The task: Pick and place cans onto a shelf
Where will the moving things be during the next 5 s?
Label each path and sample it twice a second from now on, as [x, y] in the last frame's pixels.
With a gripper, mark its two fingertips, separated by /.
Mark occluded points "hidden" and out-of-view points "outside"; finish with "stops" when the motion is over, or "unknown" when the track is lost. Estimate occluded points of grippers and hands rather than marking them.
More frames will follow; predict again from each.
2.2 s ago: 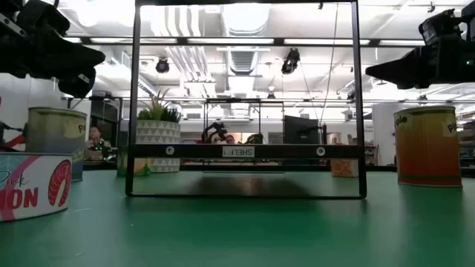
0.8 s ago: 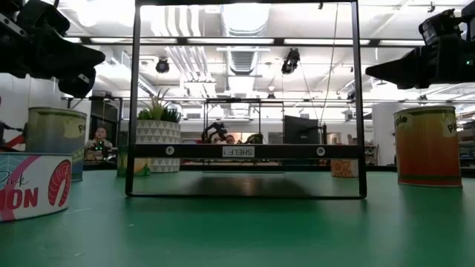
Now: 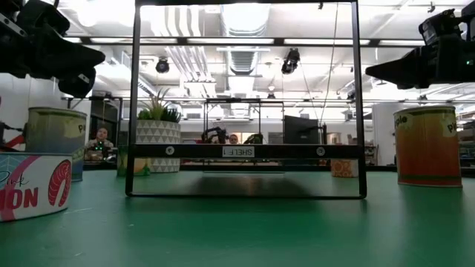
robot's left gripper: [102, 58]/[102, 58] [102, 58]/[102, 58] [104, 45]/[104, 45] outside outside outside outside outside [165, 40]/[165, 40] [81, 90]/[81, 90] [65, 90]/[86, 86]
robot's right gripper: [365, 87]/[365, 88] [365, 87]/[365, 87] [366, 85]/[366, 86] [366, 78]/[366, 78] [362, 54]/[362, 54] [347, 33]/[347, 33] [317, 29]/[317, 29] [319, 21]/[319, 21] [318, 28]/[318, 28] stops

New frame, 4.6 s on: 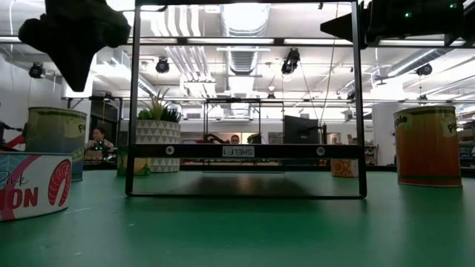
robot's left gripper: [77, 93]/[78, 92] [62, 93]/[90, 89] [52, 102]/[86, 100] [48, 112]/[82, 112] [53, 102]/[86, 98] [51, 108]/[84, 105] [49, 117]/[82, 117] [50, 119]/[73, 123] [46, 110]/[76, 115] [50, 111]/[82, 116] [51, 123]/[82, 128]

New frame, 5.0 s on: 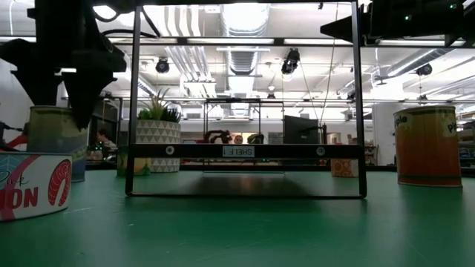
green and blue peas can: [58, 144] [76, 109] [172, 36] [190, 70] [208, 103] [218, 124] stops
robot's left gripper: [51, 123]/[82, 128] [76, 93]/[102, 85] [162, 30]/[180, 11] [199, 71]/[213, 68] [207, 102]/[222, 104] [213, 104]/[230, 107] [214, 109]/[231, 112] [213, 109]/[230, 113] [213, 103]/[232, 105] [211, 63]/[228, 67] [192, 44]/[198, 45]
robot's right gripper: [318, 31]/[318, 31] [318, 31]/[318, 31] [318, 31]/[318, 31] [318, 33]/[318, 33] [318, 35]/[318, 35] [318, 35]/[318, 35] [318, 37]/[318, 37] [318, 37]/[318, 37] [318, 37]/[318, 37] [318, 36]/[318, 37] [306, 57]/[306, 57]

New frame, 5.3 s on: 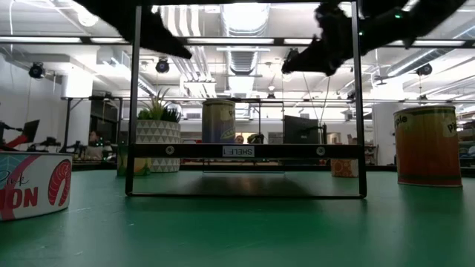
robot's left gripper: [185, 53]/[189, 55] [181, 80]/[181, 82] [195, 95]/[195, 95] [201, 118]/[201, 118] [213, 124]/[213, 124] [211, 126]/[211, 126] [213, 77]/[213, 77] [195, 25]/[195, 25] [193, 30]/[193, 30] stops
robot's right gripper: [283, 70]/[283, 70] [258, 98]/[258, 98] [233, 120]/[233, 120] [229, 117]/[229, 117] [234, 122]/[234, 122] [236, 124]/[236, 124] [248, 105]/[248, 105] [289, 56]/[289, 57] [352, 100]/[352, 100] [345, 130]/[356, 130] [345, 153]/[365, 152]

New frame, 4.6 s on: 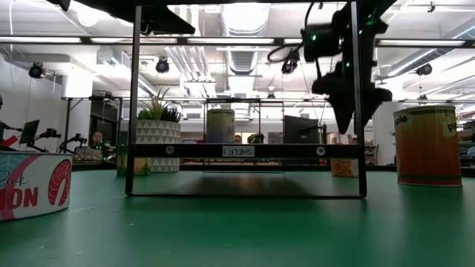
small orange and white pasta can: [346, 162] [346, 162] [344, 156] [291, 92] [257, 116] [252, 133] [250, 134] [246, 134] [241, 133] [235, 132] [236, 132]
robot's left gripper: [193, 30]/[193, 30] [193, 30]/[193, 30] [193, 30]/[193, 30] [190, 39]/[190, 39] [189, 41]/[189, 41] [189, 41]/[189, 41] [192, 46]/[192, 46] [200, 87]/[200, 87] [198, 98]/[198, 98] [197, 104]/[197, 104] [214, 123]/[214, 123]
robot's right gripper: [344, 136]/[358, 136] [345, 157]/[364, 155] [345, 151]/[358, 150] [285, 87]/[299, 97] [257, 115]/[270, 122] [252, 122]/[267, 129] [262, 101]/[271, 107] [268, 123]/[268, 123] [261, 127]/[261, 127] [258, 129]/[258, 129] [254, 136]/[254, 136]

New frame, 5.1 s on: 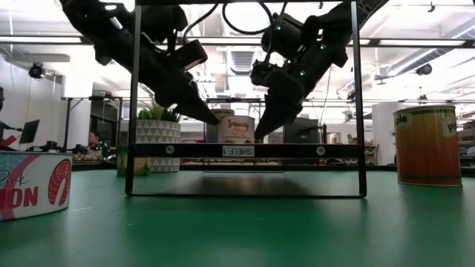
small orange and white pasta can: [237, 132] [232, 133] [229, 132] [225, 131] [212, 131] [211, 131] [210, 131] stops
robot's left gripper: [216, 121]/[216, 121] [200, 132]/[200, 132] [210, 124]/[210, 124] [192, 139]/[192, 139] [185, 90]/[185, 90] [181, 57]/[181, 57] [176, 92]/[176, 92] [177, 103]/[177, 103] [177, 107]/[177, 107] stops
robot's right gripper: [256, 138]/[256, 138] [261, 138]/[261, 138] [249, 135]/[249, 135] [248, 134]/[248, 134] [233, 122]/[233, 122] [232, 127]/[232, 127] [231, 131]/[231, 131] [232, 131]/[232, 131] [232, 131]/[232, 131] [232, 131]/[232, 131] [235, 123]/[235, 123]

